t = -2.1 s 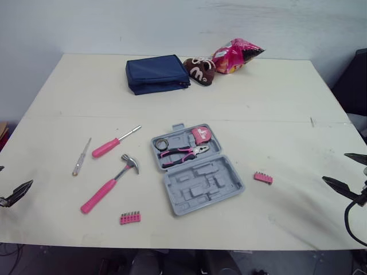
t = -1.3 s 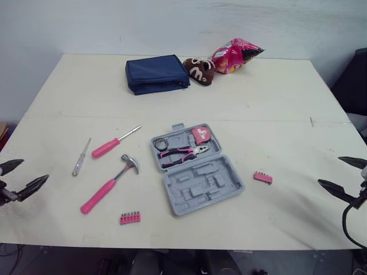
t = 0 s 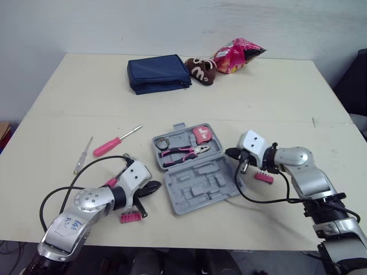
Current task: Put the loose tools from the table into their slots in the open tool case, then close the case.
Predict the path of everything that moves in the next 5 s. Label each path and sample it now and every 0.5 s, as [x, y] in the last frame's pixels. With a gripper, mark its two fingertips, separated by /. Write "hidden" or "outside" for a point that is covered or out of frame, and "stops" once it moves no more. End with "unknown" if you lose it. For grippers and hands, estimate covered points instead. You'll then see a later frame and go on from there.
grey plastic tool case: [197, 169] [200, 170] [200, 175] stops
left gripper: [160, 182]/[161, 185] [169, 169]/[170, 171] [170, 166]/[171, 168] [118, 163]/[125, 168] [54, 160]/[69, 170] [2, 167]/[27, 179] [25, 156]/[48, 169] [58, 140]/[76, 157] [67, 147]/[82, 165] [66, 154]/[85, 166] [65, 160]/[87, 167]
right gripper: [225, 150]/[225, 153] [224, 154]/[223, 156] [228, 168]/[228, 171] [274, 170]/[267, 181] [331, 169]/[314, 190] [348, 175]/[329, 201] [315, 161]/[298, 191] [280, 150]/[267, 184] [266, 150]/[254, 186] [262, 151]/[250, 188] [257, 152]/[247, 191]

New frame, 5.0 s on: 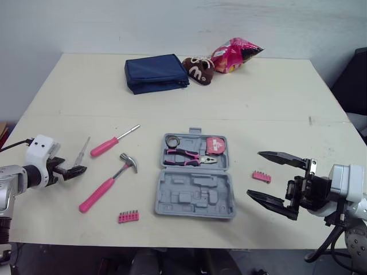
clear tester screwdriver: [81, 158] [87, 155] [80, 136] [162, 160] [193, 176] [193, 177] [193, 176] [193, 177] [193, 177] stops
left gripper: [65, 160]/[87, 167] [83, 162]/[87, 164] [76, 145]/[80, 147] [151, 157]/[151, 164] [179, 171]/[179, 177] [181, 173]/[181, 178] [186, 171]/[185, 179] [193, 170]/[192, 179] [197, 174]/[197, 176] [198, 174]/[198, 177] [188, 169]/[189, 176]
right gripper: [257, 152]/[247, 191] [253, 150]/[243, 189] [259, 156]/[249, 194] [278, 172]/[268, 209] [275, 174]/[265, 209] [268, 168]/[257, 204] [267, 167]/[254, 202] [266, 170]/[253, 205] [265, 171]/[252, 206] [268, 175]/[254, 210] [277, 175]/[263, 209]

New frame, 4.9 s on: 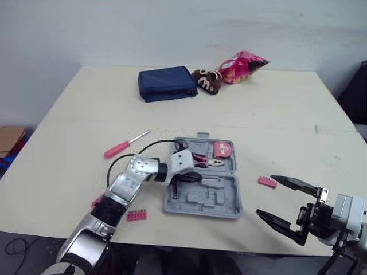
pink-handled claw hammer: [112, 182] [112, 182] [112, 182] [112, 182] [112, 182] [118, 181] [121, 179] [167, 176] [200, 185] stops
left gripper: [202, 176]/[202, 179] [132, 142]/[138, 164] [2, 173]/[28, 186] [52, 154]/[70, 172] [92, 168]/[108, 184] [106, 175]/[121, 190] [116, 177]/[123, 185] [161, 172]/[161, 183] [195, 178]/[194, 190] [198, 180]/[197, 191] [204, 176]/[202, 190]
right gripper: [270, 176]/[256, 211] [306, 169]/[290, 203] [338, 188]/[321, 218] [302, 176]/[288, 210] [257, 175]/[248, 218] [246, 174]/[239, 217] [251, 179]/[242, 220] [272, 184]/[262, 223] [274, 181]/[262, 220] [271, 174]/[258, 213] [274, 176]/[260, 214]

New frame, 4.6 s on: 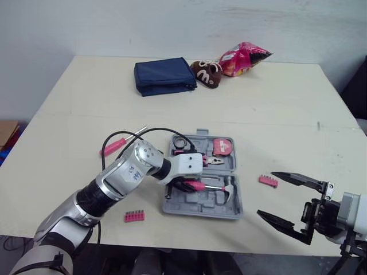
left gripper: [198, 180]/[197, 191] [206, 175]/[203, 190] [210, 176]/[207, 188] [206, 185]/[206, 188] [208, 185]/[208, 188] [208, 184]/[208, 187] [208, 186]/[208, 189] [208, 190]/[208, 194] [144, 188]/[151, 196] [80, 186]/[94, 197] [16, 184]/[38, 199]
right gripper: [271, 172]/[257, 211] [274, 177]/[261, 215] [276, 179]/[263, 216] [275, 177]/[260, 214] [275, 175]/[260, 211] [275, 173]/[260, 209] [276, 172]/[260, 208] [276, 171]/[259, 206] [307, 185]/[293, 219] [337, 200]/[326, 231] [366, 215]/[360, 244]

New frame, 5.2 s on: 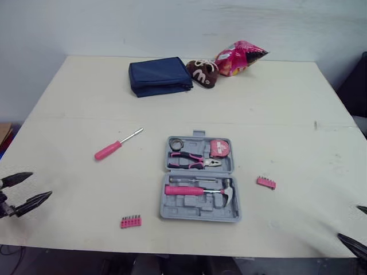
pink screwdriver bit holder: [131, 218] [131, 218] [131, 218] [131, 218] [143, 211] [157, 203] [172, 195] [177, 194] stops
left gripper: [33, 173]/[52, 191] [99, 200]/[100, 233] [123, 207]/[123, 240] [128, 212]/[128, 227] [140, 206]/[140, 217] [154, 198]/[154, 209] [169, 190]/[168, 200] [174, 189]/[173, 199] [179, 187]/[178, 202] [176, 183]/[176, 191] [173, 190]/[172, 194]
right gripper: [356, 206]/[337, 234] [279, 190]/[273, 229] [253, 182]/[250, 223] [257, 185]/[253, 224] [263, 188]/[257, 227] [268, 190]/[261, 229] [273, 192]/[264, 231] [269, 186]/[259, 225] [263, 180]/[253, 219] [261, 175]/[254, 214] [263, 176]/[256, 213]

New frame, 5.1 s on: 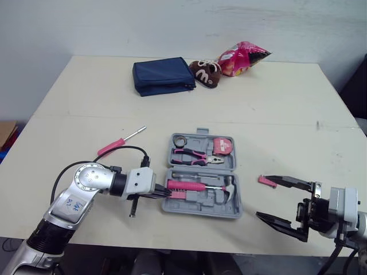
pink screwdriver bit holder: [264, 178] [264, 178] [264, 178] [264, 178] [264, 178] [264, 178] [264, 178] [264, 178] [259, 179] [248, 180] [240, 180]
left gripper: [172, 192]/[171, 195] [162, 183]/[162, 189] [153, 174]/[153, 183] [79, 167]/[90, 185] [62, 162]/[78, 183] [132, 157]/[137, 188] [164, 167]/[161, 204] [169, 171]/[163, 209] [169, 172]/[163, 211] stops
right gripper: [263, 176]/[256, 213] [283, 180]/[272, 215] [302, 184]/[288, 217] [353, 195]/[339, 227] [361, 201]/[340, 225] [295, 182]/[284, 206] [269, 173]/[262, 196] [267, 171]/[260, 193] [263, 171]/[257, 192] [252, 175]/[249, 190] [243, 177]/[242, 188]

